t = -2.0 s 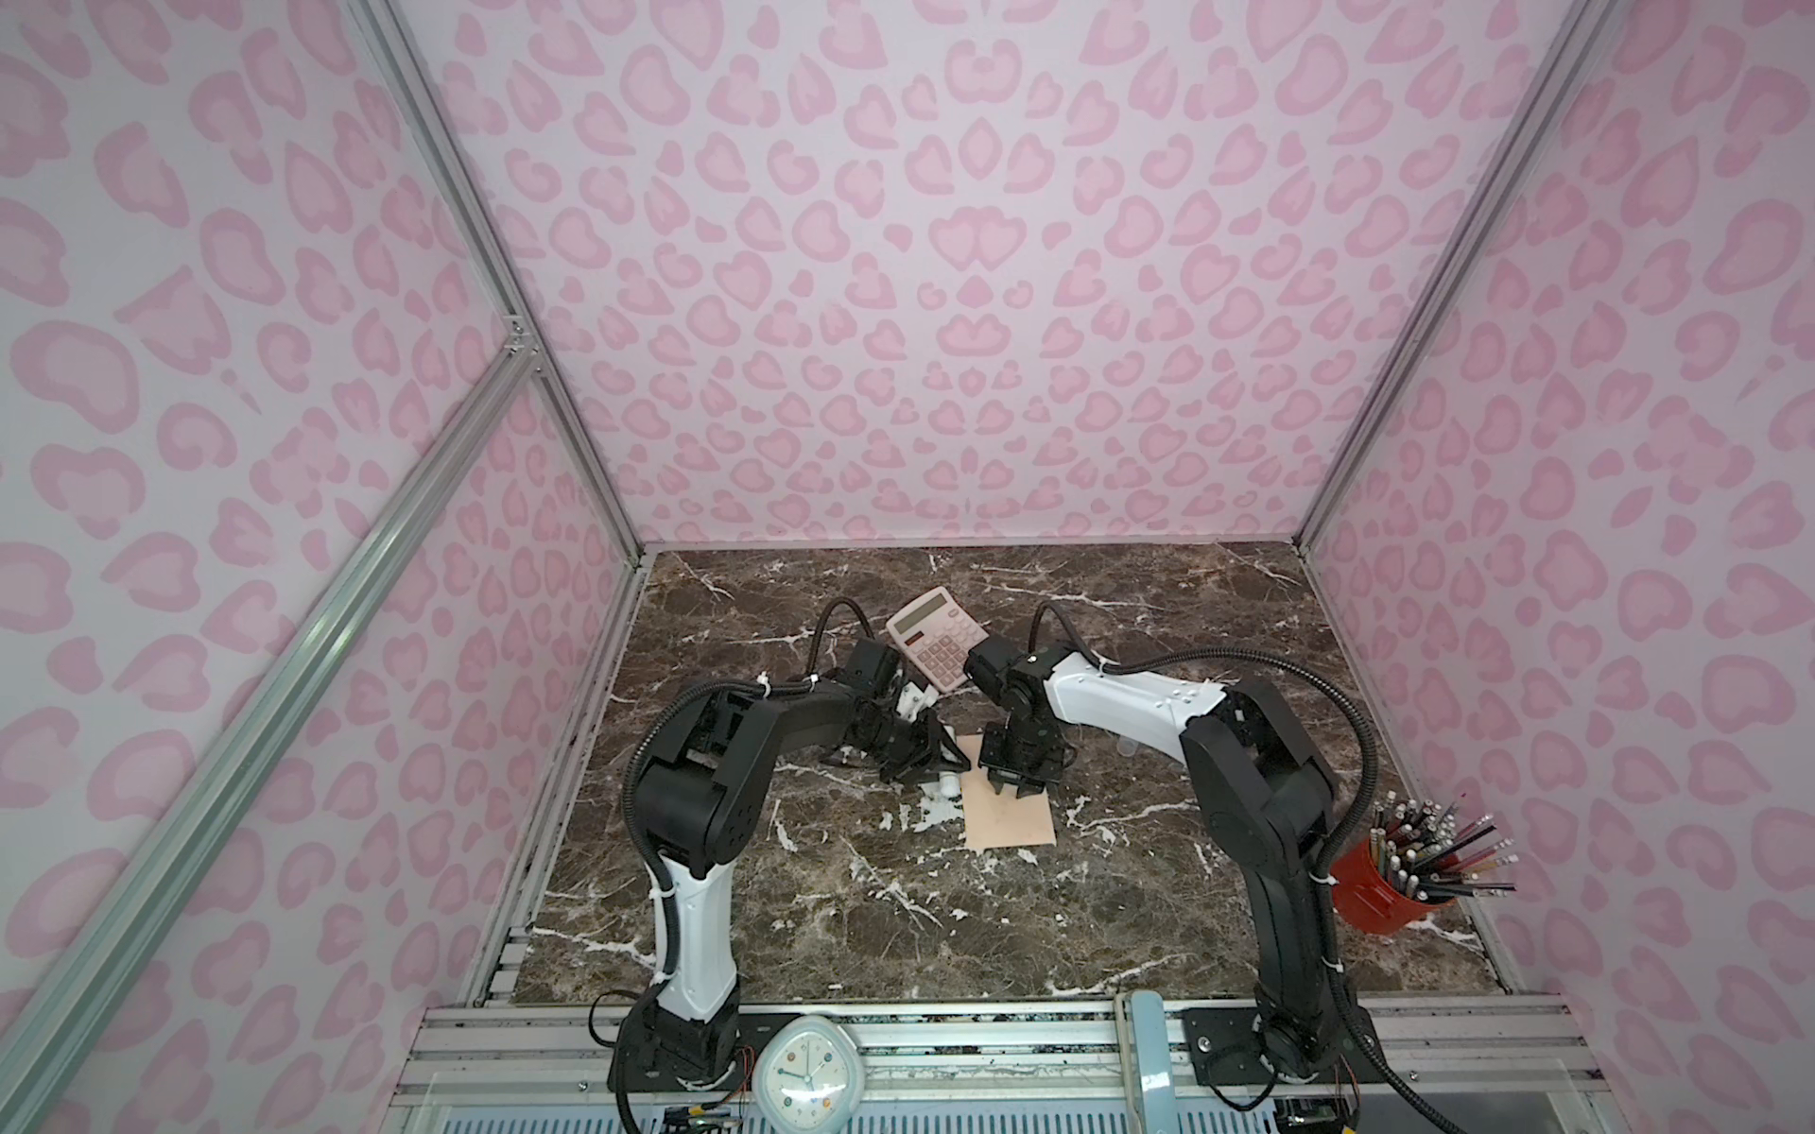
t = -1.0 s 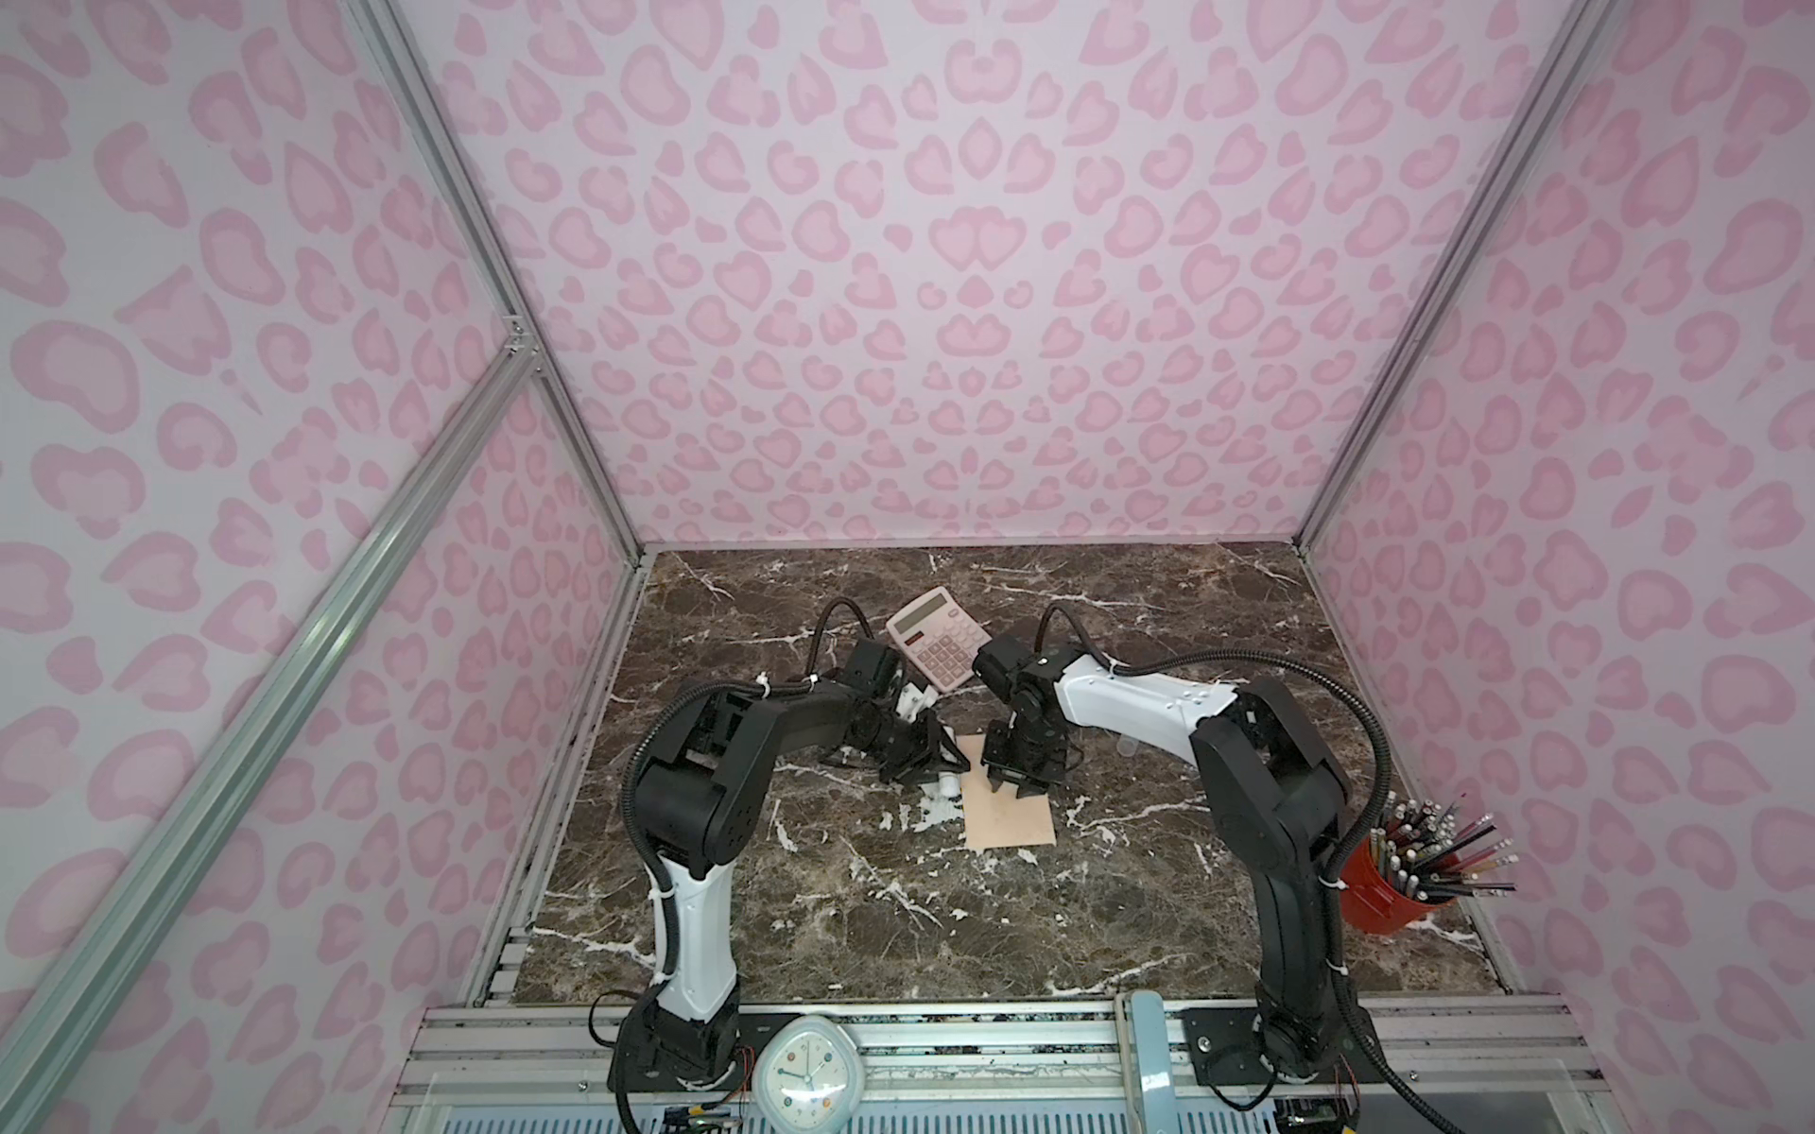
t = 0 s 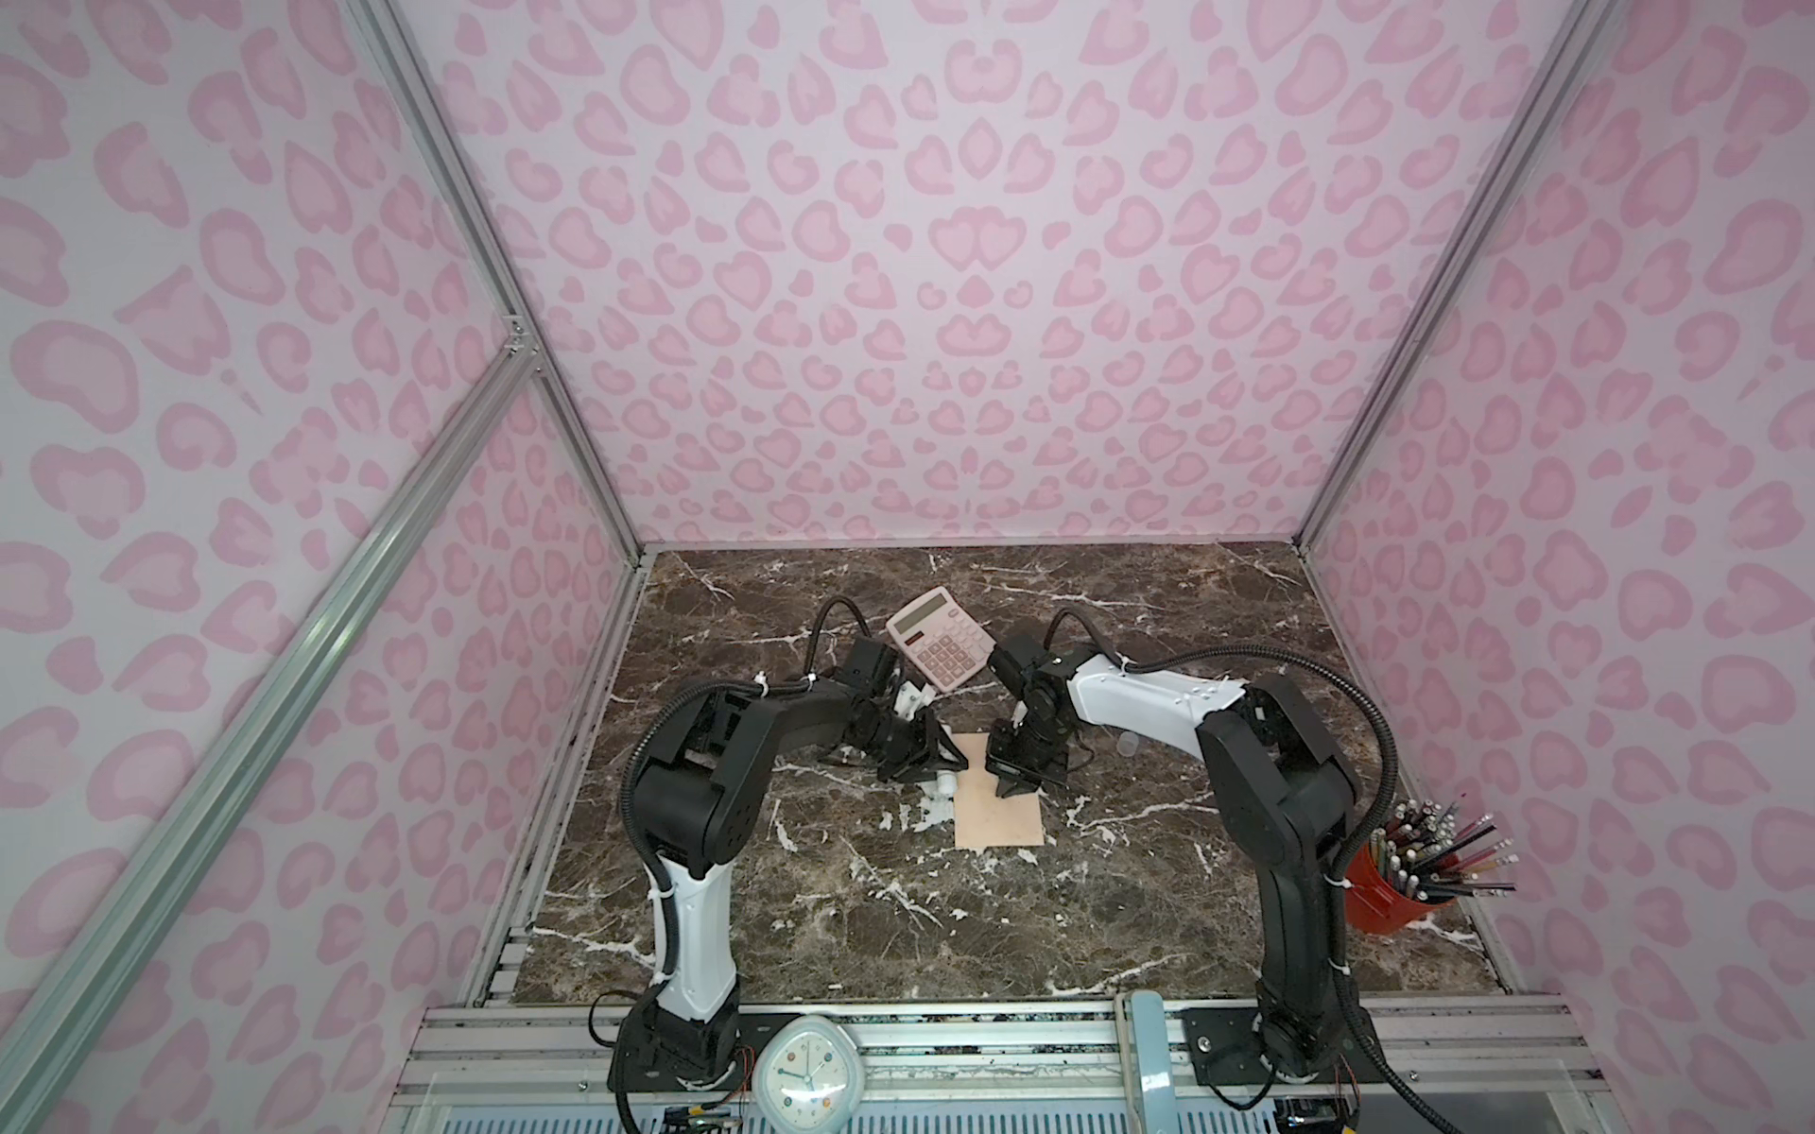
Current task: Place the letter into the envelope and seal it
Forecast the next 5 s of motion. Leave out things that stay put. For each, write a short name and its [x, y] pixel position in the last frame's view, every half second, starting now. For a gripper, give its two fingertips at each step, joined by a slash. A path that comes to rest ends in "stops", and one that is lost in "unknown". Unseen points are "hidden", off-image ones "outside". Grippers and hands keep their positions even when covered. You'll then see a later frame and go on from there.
white glue stick: [944, 774] [944, 774] [945, 768] [947, 762] [953, 709] [950, 631] [945, 576] [962, 586] [976, 595] stops
robot's left gripper: [956, 769]/[965, 763] [955, 768]/[965, 762] [954, 767]/[964, 761] [954, 765]/[964, 759] [967, 711]/[976, 706] [963, 635]/[973, 633] [960, 574]/[970, 575] [978, 590]/[986, 593] [1000, 598]/[1006, 605] stops
robot's right gripper: [999, 800]/[1003, 802] [997, 799]/[1004, 801] [993, 792]/[1003, 795] [1004, 757]/[1019, 760] [1059, 721]/[1075, 726] [1072, 660]/[1091, 663] [1064, 641]/[1084, 633] [1018, 658]/[1032, 644] [980, 649]/[985, 632] [975, 637]/[977, 628] [980, 632]/[981, 625]

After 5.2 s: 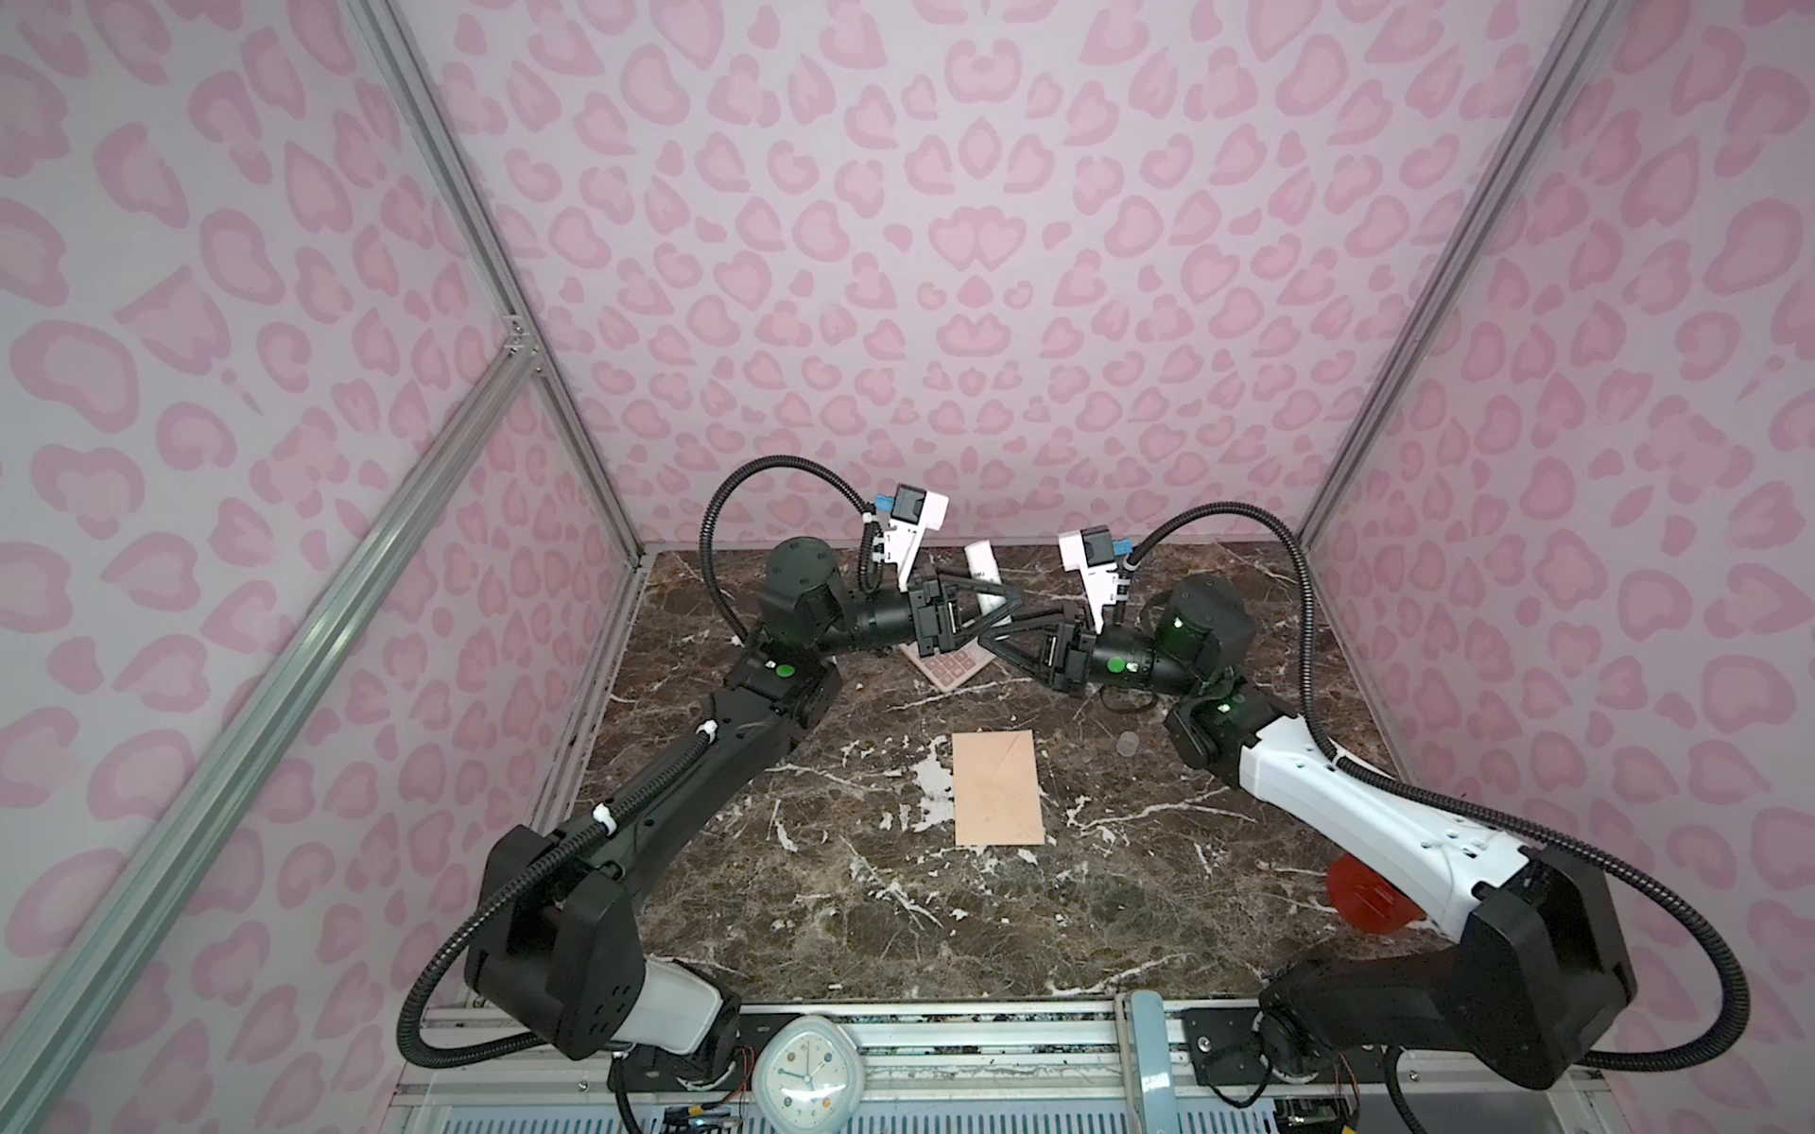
robot's left gripper: [1009, 589]/[1017, 600] [996, 570]/[1004, 581] [1004, 581]/[1008, 587] [1003, 577]/[1008, 581] [986, 578]/[997, 581] [963, 575]/[975, 577] [983, 576]/[991, 580] [998, 588]/[1002, 594] [1004, 590]/[1008, 597] [1009, 597]/[1012, 603] [999, 577]/[1007, 582]
robot's right gripper: [981, 633]/[983, 627] [982, 639]/[985, 633] [982, 640]/[984, 634] [982, 633]/[985, 628] [976, 637]/[988, 631] [987, 642]/[1012, 631] [1000, 665]/[1017, 648] [991, 655]/[999, 637] [989, 657]/[993, 644] [989, 655]/[992, 646] [976, 638]/[984, 632]

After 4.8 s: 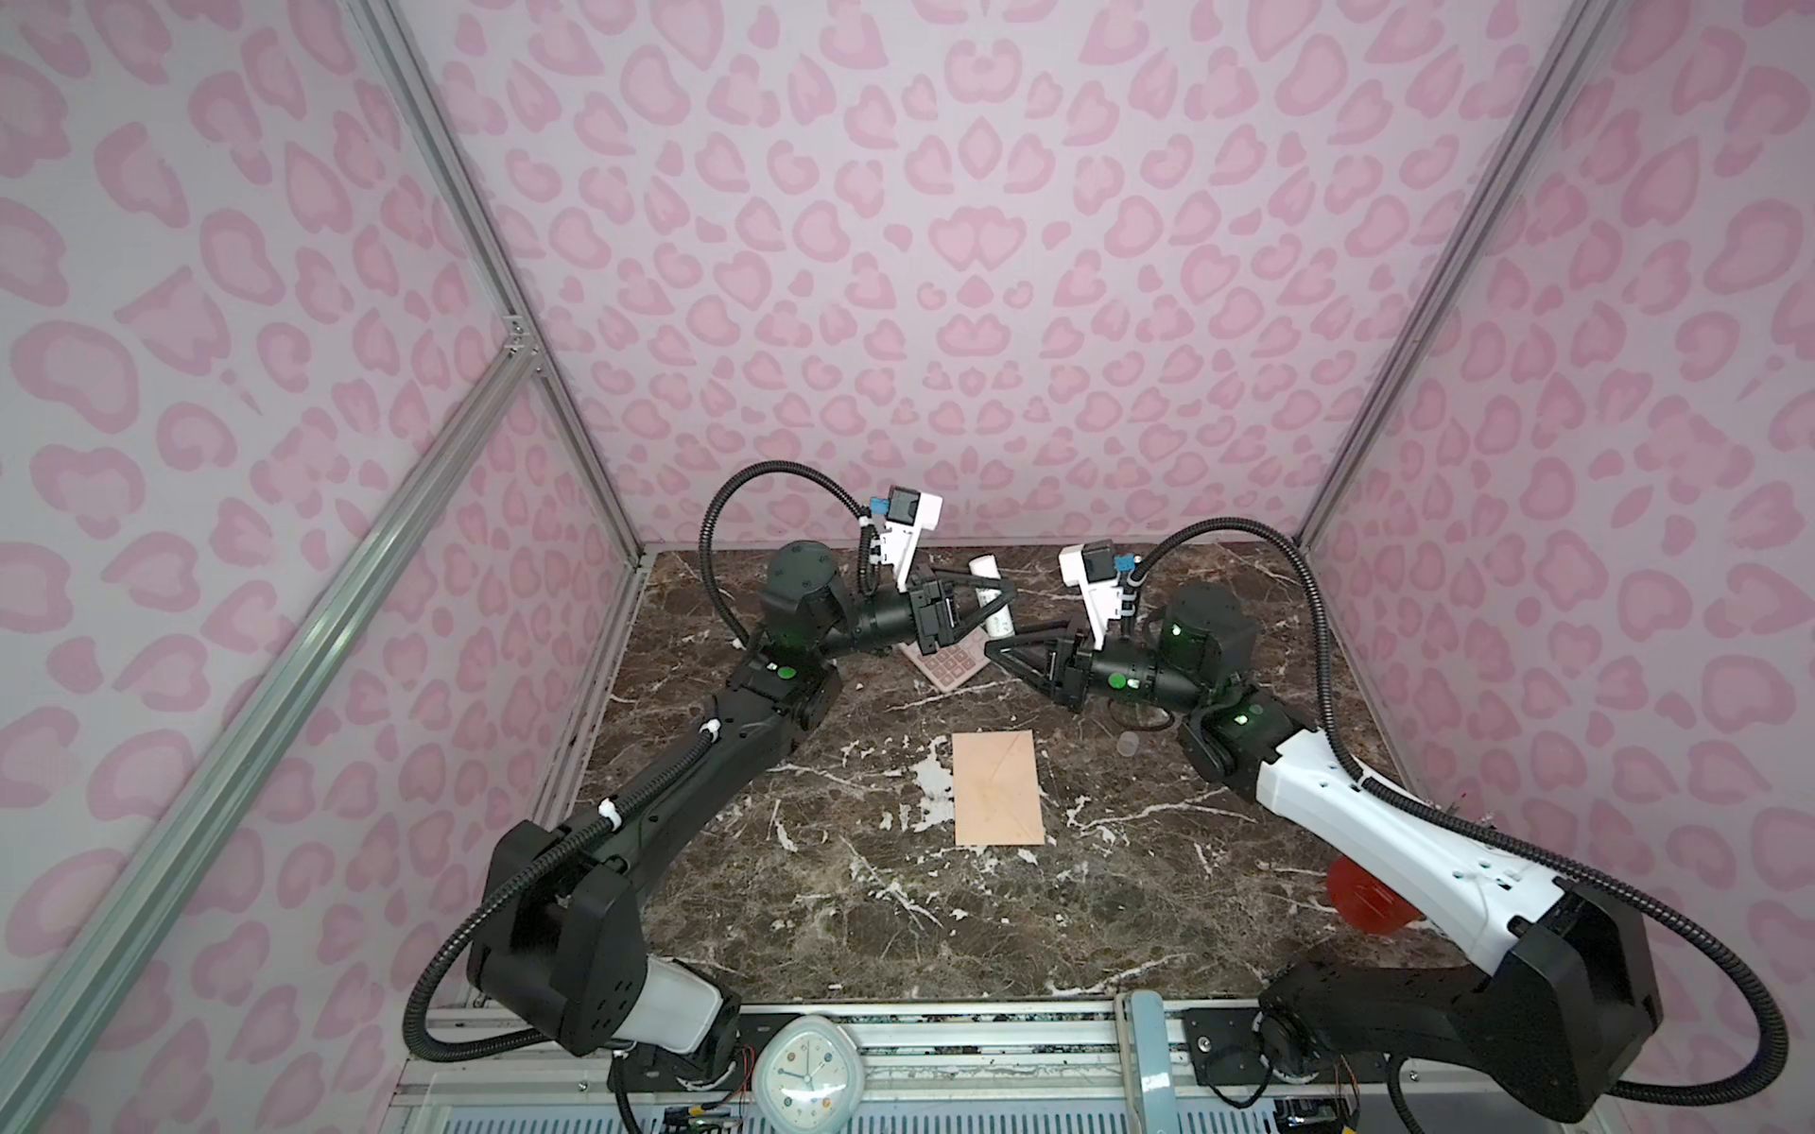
robot's left gripper: [1006, 586]/[1012, 593] [995, 576]/[1006, 581] [973, 565]/[985, 568] [975, 559]/[985, 564] [1001, 583]/[1004, 590] [1007, 589]/[1008, 596] [1010, 592]/[1011, 599] [1007, 579]/[1013, 587] [999, 569]/[1012, 574] [986, 564]/[1000, 569] [966, 548]/[976, 553]
robot's right gripper: [986, 645]/[991, 638] [980, 638]/[995, 631] [992, 646]/[1021, 633] [1018, 656]/[1042, 636] [993, 661]/[1005, 637] [987, 658]/[996, 638] [989, 651]/[994, 640] [988, 639]/[996, 629] [989, 631]/[1005, 622] [979, 647]/[1011, 630] [1020, 653]/[1051, 628]

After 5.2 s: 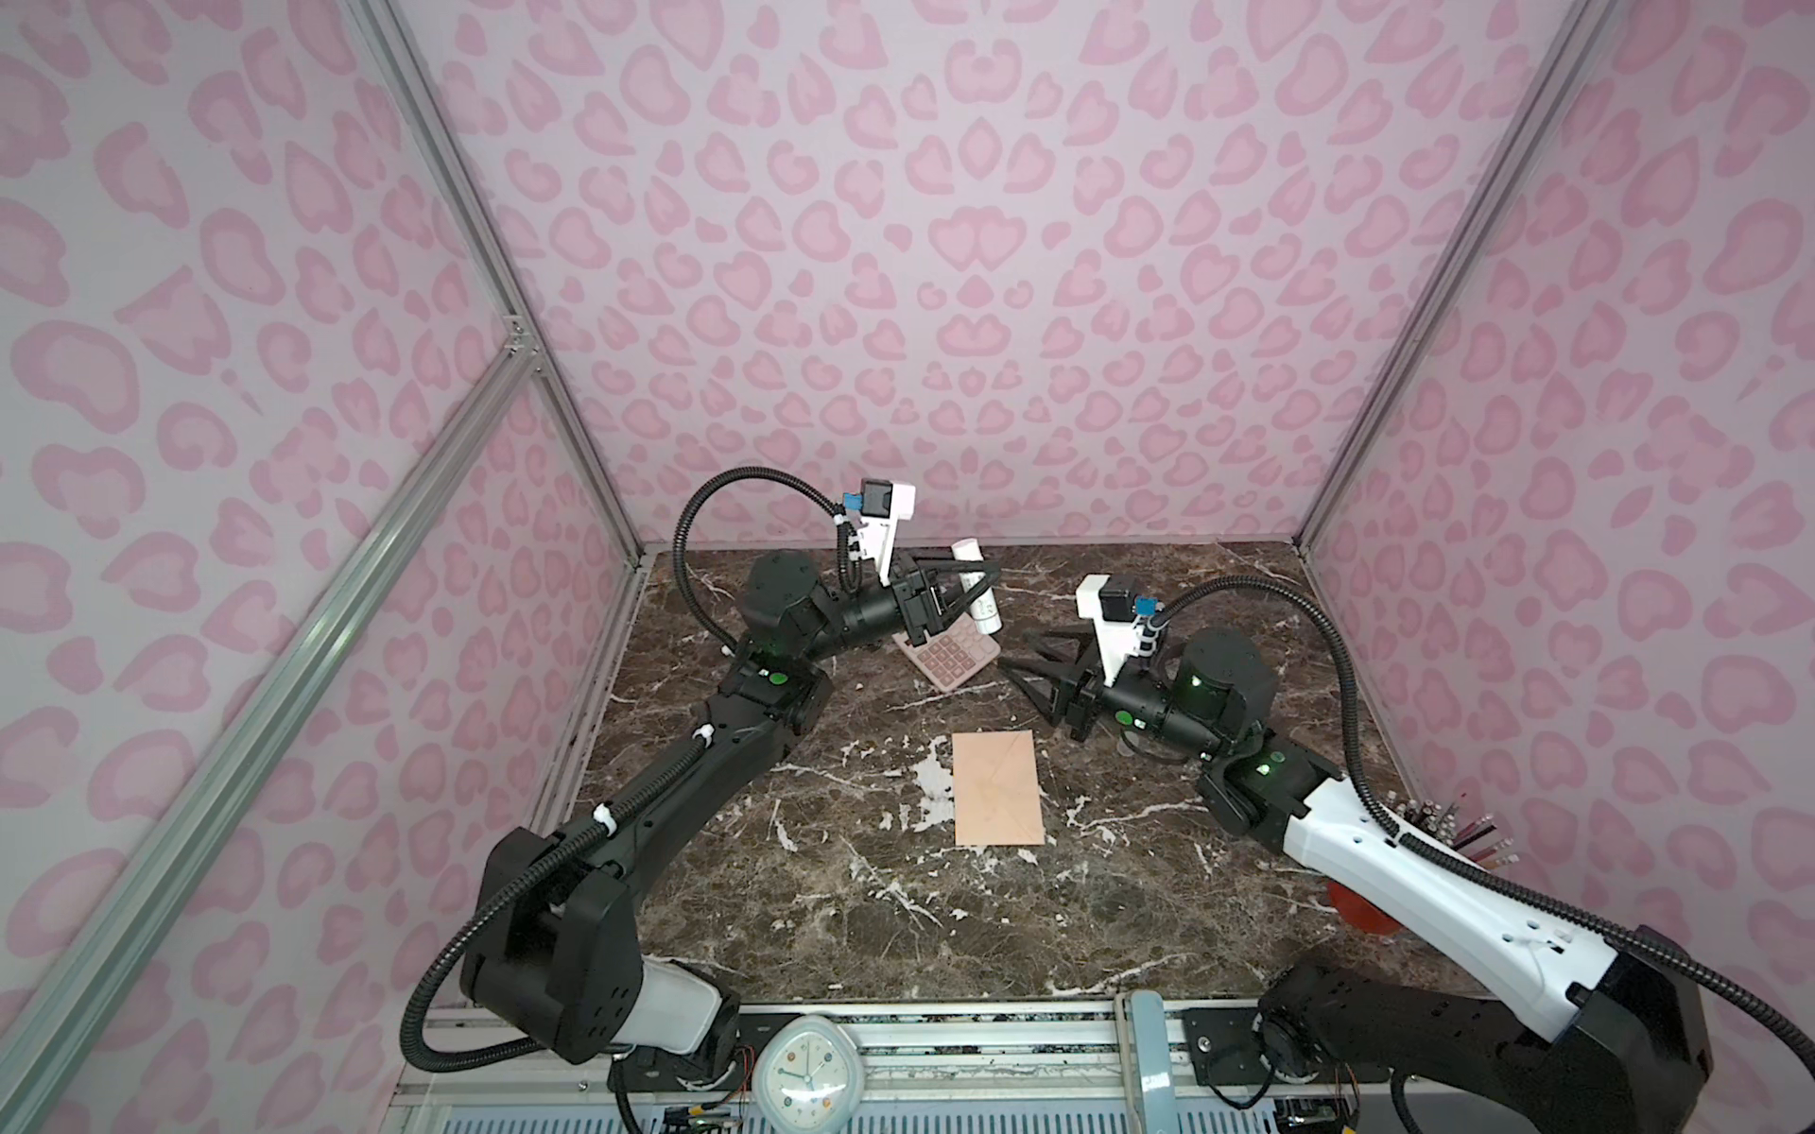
robot's left gripper: [987, 566]/[993, 572] [1000, 580]/[1002, 588] [1006, 588]/[1008, 595] [1008, 583]/[1010, 590] [994, 566]/[1003, 575] [995, 567]/[1006, 575] [969, 558]/[983, 563] [948, 539]/[960, 544] [986, 562]/[990, 570] [994, 574]/[996, 583] [999, 576]/[1000, 585]
robot's right gripper: [1000, 660]/[1020, 634] [986, 660]/[997, 635] [985, 653]/[994, 636] [986, 643]/[991, 632] [982, 628]/[990, 620] [982, 636]/[998, 628] [974, 636]/[1005, 621] [1019, 641]/[1047, 621] [981, 659]/[995, 635] [985, 641]/[997, 620] [981, 636]/[988, 622]

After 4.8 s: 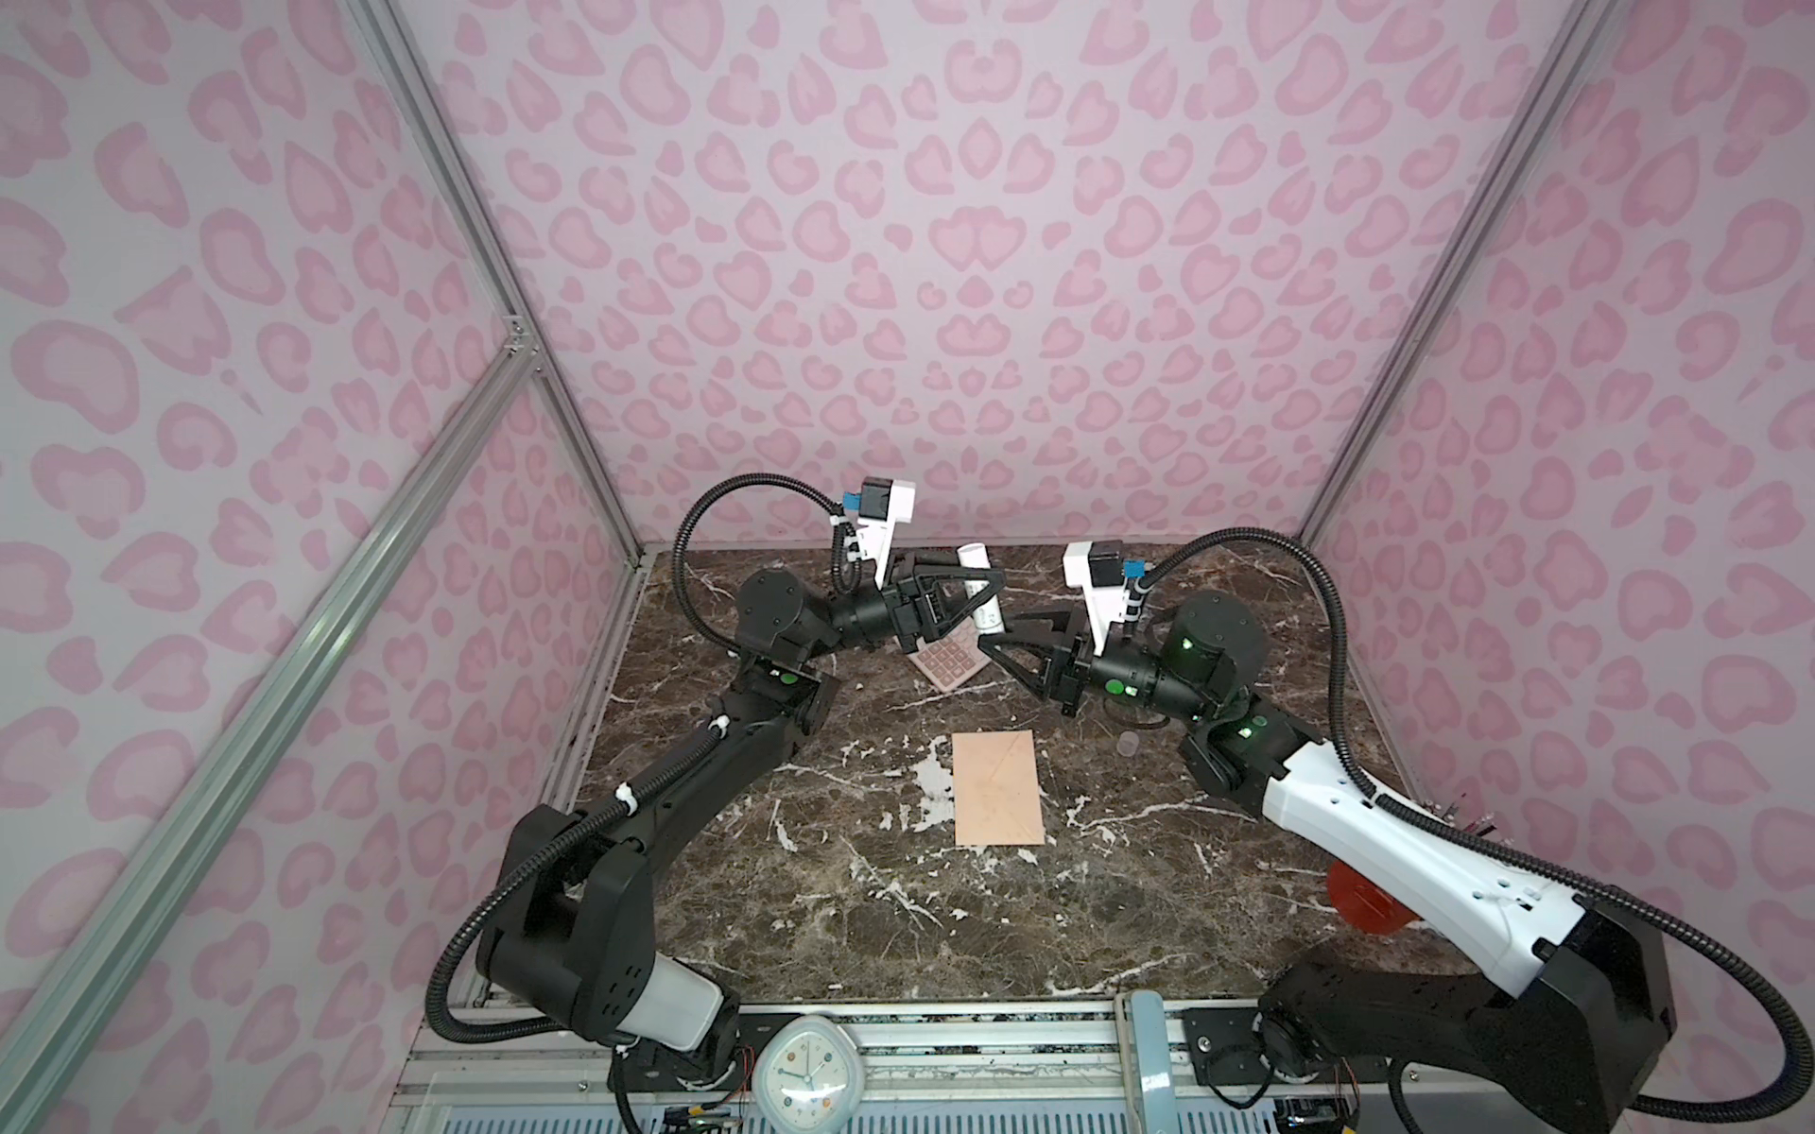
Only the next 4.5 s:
robot's left gripper: [997, 576]/[999, 585] [1000, 574]/[1001, 583] [998, 556]/[1006, 565] [992, 551]/[1003, 560] [966, 534]/[976, 541] [1000, 558]/[1002, 566] [1007, 566]/[1007, 574] [1013, 572]/[1013, 580] [1004, 555]/[1009, 564] [994, 556]/[1002, 564]
robot's right gripper: [981, 638]/[991, 619] [981, 633]/[987, 622] [972, 621]/[986, 612] [971, 622]/[990, 614] [1002, 640]/[1029, 620] [985, 643]/[1000, 622] [977, 641]/[988, 620] [978, 635]/[986, 621] [972, 626]/[974, 624] [980, 638]/[997, 620]

